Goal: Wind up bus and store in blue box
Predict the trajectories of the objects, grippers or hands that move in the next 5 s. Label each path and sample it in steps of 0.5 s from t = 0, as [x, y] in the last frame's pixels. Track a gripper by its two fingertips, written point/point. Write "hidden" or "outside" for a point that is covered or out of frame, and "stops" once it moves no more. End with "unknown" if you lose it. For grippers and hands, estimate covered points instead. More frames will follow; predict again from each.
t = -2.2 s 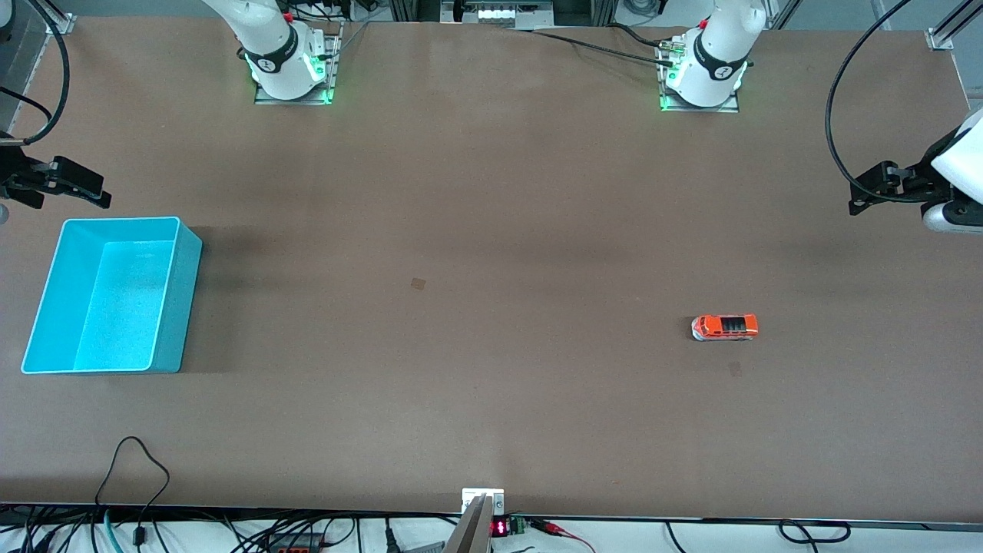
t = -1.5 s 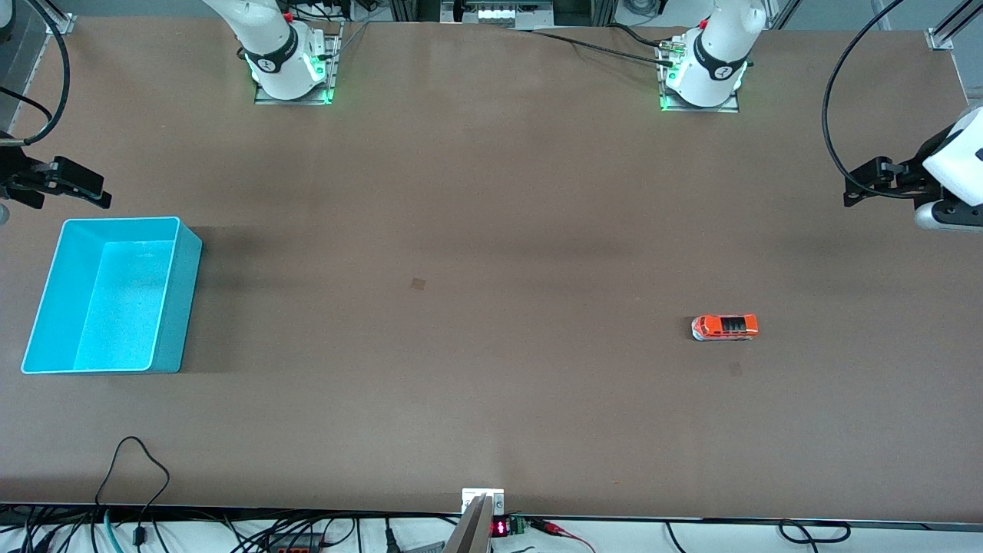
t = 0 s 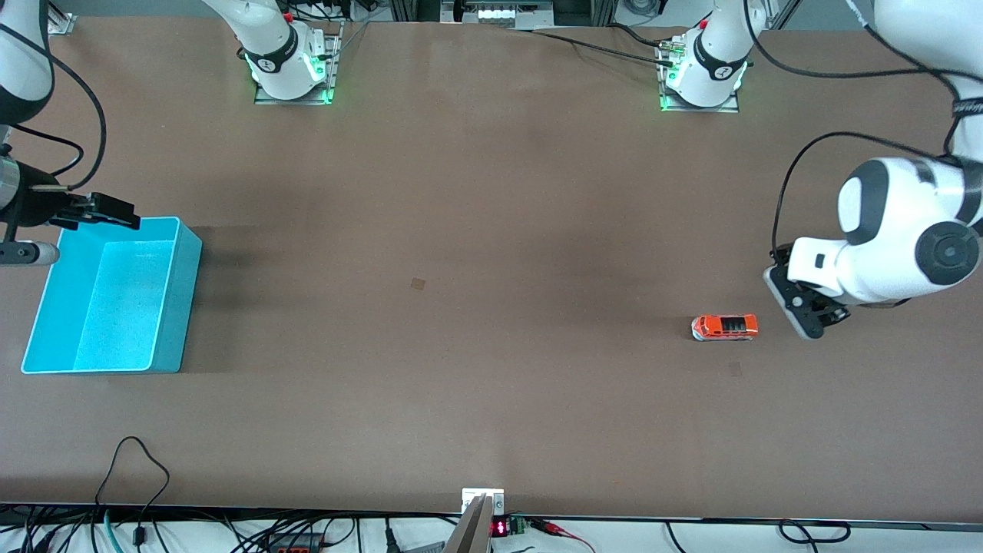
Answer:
orange toy bus: [725, 327] [724, 327] [724, 326] [723, 326] [727, 326] [749, 325] [791, 324] [810, 323] [816, 325] [786, 327] [720, 326]
robot's left gripper: [774, 267]/[801, 307] [745, 303]/[761, 345] [724, 301]/[737, 341] [723, 313]/[728, 333] [723, 313]/[728, 333] [749, 314]/[754, 333] [794, 312]/[800, 332] [817, 312]/[822, 332] [820, 312]/[825, 332] [819, 304]/[829, 343] [823, 300]/[832, 341]

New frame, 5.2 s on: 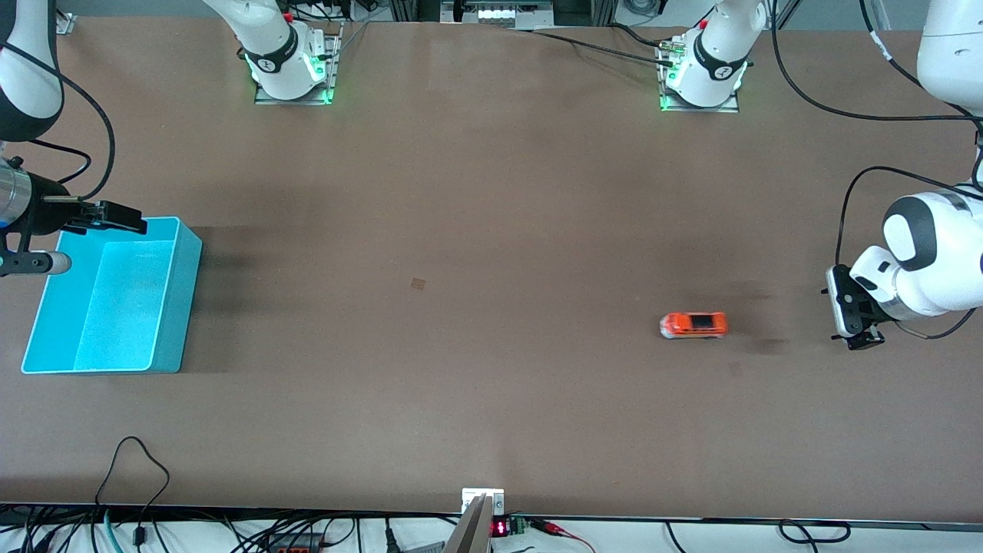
orange toy bus: [693, 326] [541, 329] [328, 333] [219, 335] [215, 335] [215, 335] [215, 335] [215, 335] [215, 335] [215, 335] [207, 332]
robot's left gripper: [826, 294]/[836, 336] [849, 271]/[864, 315] [891, 236]/[919, 282] [886, 221]/[922, 266] [847, 214]/[898, 242] [826, 209]/[884, 223] [824, 227]/[888, 229] [815, 212]/[878, 215] stops
robot's right gripper: [87, 229]/[142, 228] [87, 229]/[142, 228] [108, 236]/[159, 234] [143, 255]/[190, 250] [168, 298]/[211, 269] [164, 332]/[187, 288] [198, 343]/[208, 301] [199, 349]/[208, 307] [209, 351]/[218, 310] [213, 349]/[221, 317] [215, 346]/[220, 324]

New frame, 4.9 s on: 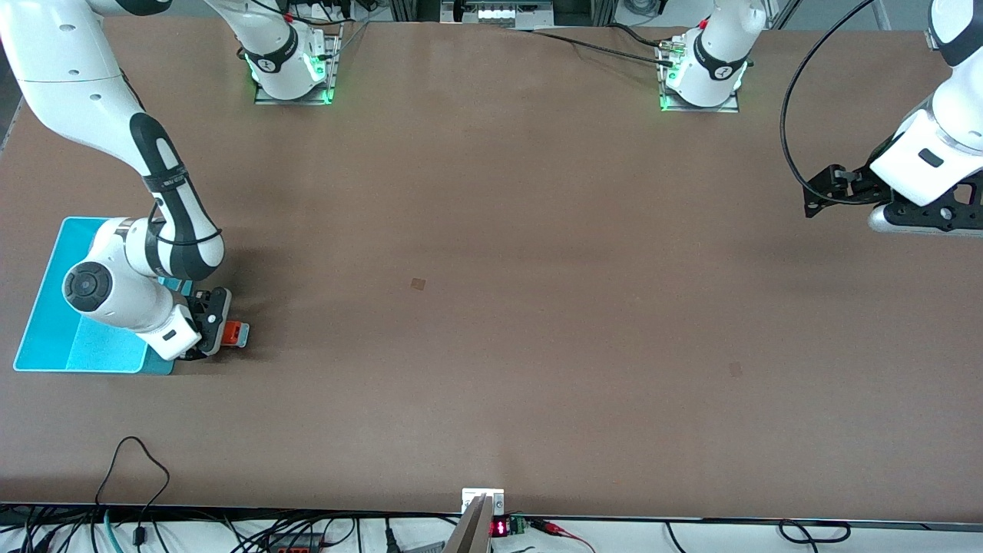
orange toy bus: [215, 335] [166, 314] [117, 293] [68, 273] [86, 278] [108, 284] [124, 289] stops
robot's right gripper: [215, 345]/[220, 323] [203, 353]/[214, 330] [118, 318]/[145, 300] [61, 276]/[89, 273] [105, 278]/[128, 281] [119, 290]/[141, 292] [118, 289]/[149, 292] [83, 283]/[125, 288] [18, 249]/[68, 251] outside/[55, 181] [23, 181]/[86, 178]

